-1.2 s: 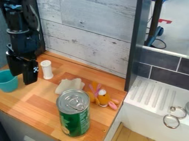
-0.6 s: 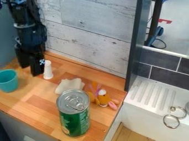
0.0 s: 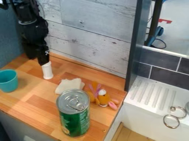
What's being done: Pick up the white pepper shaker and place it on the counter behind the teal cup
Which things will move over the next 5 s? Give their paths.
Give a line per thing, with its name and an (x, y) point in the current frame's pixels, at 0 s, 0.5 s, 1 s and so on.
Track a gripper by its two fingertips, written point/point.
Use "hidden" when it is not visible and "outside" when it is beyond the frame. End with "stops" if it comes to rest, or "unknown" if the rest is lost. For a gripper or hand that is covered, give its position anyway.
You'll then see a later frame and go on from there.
white pepper shaker: (47, 70) (47, 70) (47, 70) (48, 70) (49, 70) (45, 70) (30, 57) (21, 55) (17, 61) (17, 65) (17, 65)
black robot gripper: (44, 64)/(32, 58) (45, 65)/(33, 60) (46, 69)/(35, 64) (48, 71)/(38, 66) (50, 71)/(40, 68) (46, 70)/(38, 67) (31, 57)/(22, 54) (22, 55)/(13, 52) (18, 61)/(9, 58) (17, 65)/(8, 62) (17, 63)/(6, 59)

